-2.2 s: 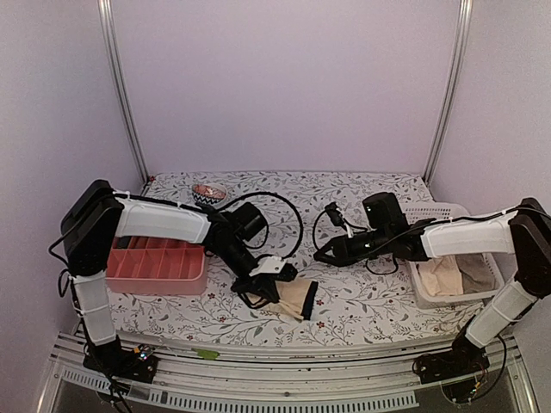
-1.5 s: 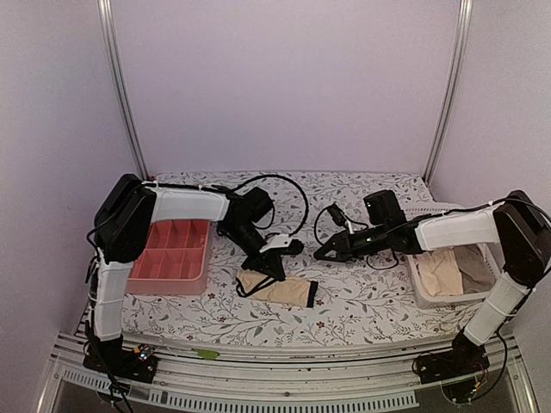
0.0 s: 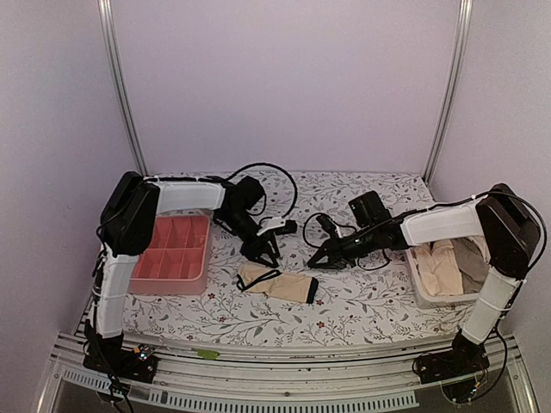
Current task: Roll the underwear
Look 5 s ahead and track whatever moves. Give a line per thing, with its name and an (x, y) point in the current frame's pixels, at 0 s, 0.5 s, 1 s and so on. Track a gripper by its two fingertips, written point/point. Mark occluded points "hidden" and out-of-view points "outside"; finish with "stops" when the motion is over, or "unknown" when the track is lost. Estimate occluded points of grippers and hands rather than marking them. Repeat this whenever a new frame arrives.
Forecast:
beige underwear with black trim: (277, 284) (277, 284) (277, 285) (276, 284) (275, 281) (275, 281) (277, 278) (283, 274) (276, 286) stops
robot's left gripper: (277, 257)/(275, 266) (241, 265)/(239, 276) (248, 280)/(244, 294) (240, 285)/(240, 285) (239, 263)/(238, 276) (234, 191)/(242, 217) (240, 286)/(242, 296) (253, 263)/(255, 270) (251, 258)/(254, 270) (254, 288)/(250, 309) (273, 307)/(269, 325)
robot's right gripper: (308, 266)/(310, 266) (295, 283)/(296, 283) (299, 293)/(300, 293) (302, 294)/(302, 294) (298, 272)/(307, 272) (313, 203)/(332, 202) (310, 252)/(322, 251) (302, 280)/(308, 279) (288, 309)/(297, 306) (287, 280)/(293, 282) (273, 298)/(274, 298)

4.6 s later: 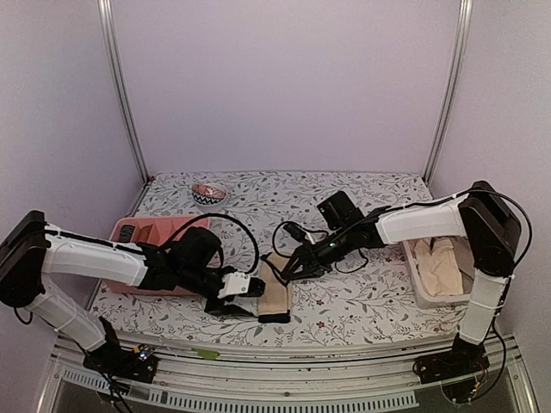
beige underwear with black trim: (275, 287) (275, 287) (277, 288) (278, 289) (278, 289) (278, 290) (278, 291) (280, 290) (282, 286) stops
robot's left gripper: (256, 294)/(252, 315) (274, 307)/(270, 325) (272, 320)/(272, 321) (269, 317)/(269, 317) (270, 319)/(269, 319) (269, 319)/(269, 319) (254, 288)/(251, 296) (237, 286)/(236, 306) (265, 308)/(260, 327) (275, 308)/(271, 321) (271, 313)/(271, 315)
robot's right gripper: (282, 278)/(287, 279) (274, 301)/(274, 301) (286, 300)/(289, 300) (306, 301)/(315, 290) (273, 324)/(278, 304) (272, 331)/(275, 318) (274, 328)/(274, 326) (282, 314)/(283, 314) (283, 313)/(284, 313) (282, 313)/(283, 313) (293, 296)/(297, 297)

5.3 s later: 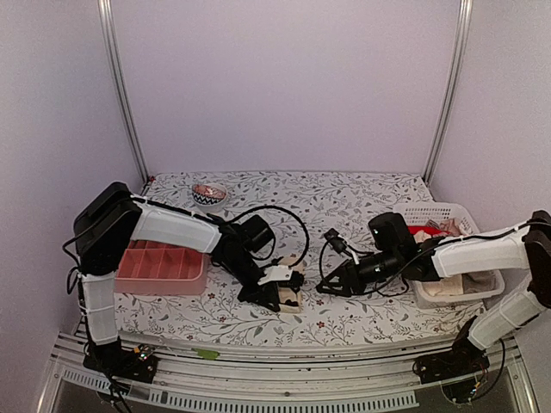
beige underwear with black trim: (288, 286) (281, 290) (281, 292) (281, 297) (282, 298) (282, 298) (282, 298) (283, 296) (282, 295) (281, 296) (277, 299)
robot's left gripper: (277, 308)/(277, 309) (273, 310)/(273, 310) (271, 312)/(271, 313) (244, 247)/(246, 265) (233, 247)/(238, 279) (265, 307)/(259, 332) (276, 308)/(275, 314) (275, 309)/(275, 311) (278, 306)/(277, 307) (277, 306)/(277, 307) (273, 299)/(271, 304)
robot's right gripper: (317, 290)/(323, 284) (291, 315)/(297, 298) (280, 315)/(280, 313) (285, 317)/(285, 316) (284, 316)/(284, 316) (284, 312)/(285, 312) (284, 310)/(285, 310) (309, 280)/(318, 276) (307, 314)/(316, 297) (279, 319)/(284, 302) (278, 312)/(278, 310)

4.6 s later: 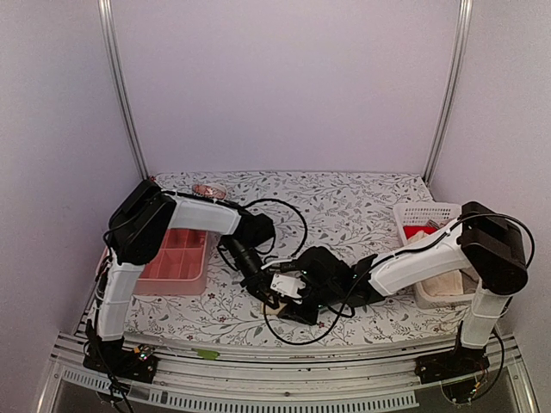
beige underwear with black trim: (281, 296) (276, 300) (275, 299) (271, 300) (272, 299) (270, 299) (267, 296) (262, 302) (261, 302) (267, 304) (269, 303)
robot's left gripper: (276, 307)/(276, 308) (270, 292)/(267, 299) (241, 279)/(237, 300) (265, 298)/(261, 321) (266, 303)/(265, 310) (264, 304)/(264, 308) (262, 305)/(261, 307) (260, 309)/(259, 310) (258, 309)/(256, 311) (243, 241)/(241, 257) (253, 287)/(249, 311)
robot's right gripper: (279, 317)/(282, 304) (278, 315)/(278, 313) (279, 305)/(279, 305) (273, 306)/(274, 306) (275, 303)/(278, 305) (286, 290)/(291, 293) (299, 293)/(308, 282) (268, 319)/(273, 297) (266, 311)/(266, 308) (274, 306)/(275, 305) (277, 303)/(277, 303)

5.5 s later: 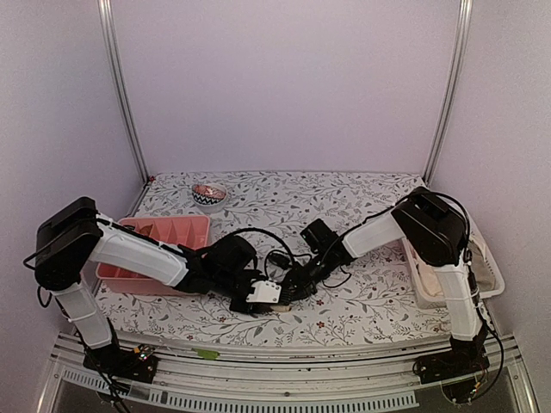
beige underwear with black trim: (269, 302) (272, 299) (273, 296) (274, 296) (274, 297) (271, 299) (271, 300) (272, 295) (245, 246) (170, 196) (149, 218)
robot's left gripper: (274, 295)/(270, 310) (274, 297)/(272, 304) (275, 295)/(273, 303) (275, 296)/(274, 303) (275, 295)/(274, 303) (271, 293)/(268, 308) (274, 291)/(270, 311) (274, 296)/(274, 300) (251, 249)/(251, 253) (161, 188)/(164, 189) (145, 218)/(149, 219)
robot's right gripper: (276, 302)/(277, 303) (289, 281)/(294, 285) (293, 284)/(299, 289) (284, 290)/(286, 292) (283, 290)/(286, 294) (283, 293)/(283, 293) (283, 293)/(284, 294) (283, 292)/(284, 292) (294, 232)/(305, 236) (311, 193)/(334, 195) (321, 198)/(344, 204)

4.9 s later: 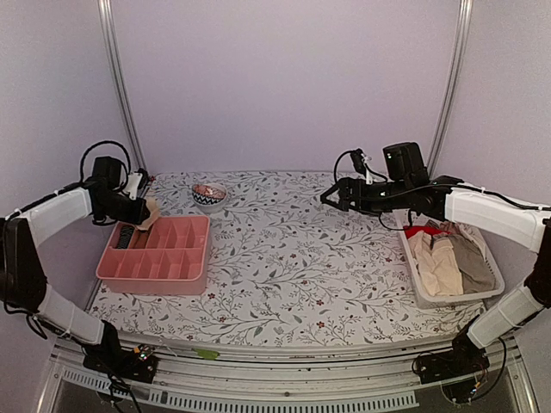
beige underwear with black trim: (147, 214) (155, 230) (160, 236) stops
plain cream underwear: (437, 266) (437, 266) (437, 266) (437, 266) (437, 266) (437, 266) (437, 266) (437, 266) (422, 213) (398, 153) (327, 224)
robot's left gripper: (144, 214)/(148, 214) (157, 233)/(160, 234) (163, 236)/(167, 237) (157, 233)/(172, 235) (148, 211)/(173, 215) (162, 149)/(184, 158) (188, 160)/(207, 168) (188, 163)/(207, 171) (186, 160)/(205, 169) (187, 152)/(207, 160) (185, 142)/(207, 148)
robot's right gripper: (322, 198)/(345, 204) (322, 198)/(344, 205) (321, 200)/(343, 209) (322, 200)/(344, 209) (333, 195)/(354, 206) (394, 197)/(415, 212) (407, 239)/(425, 251) (413, 240)/(427, 246) (424, 226)/(424, 226) (415, 126)/(415, 126) (301, 143)/(301, 144)

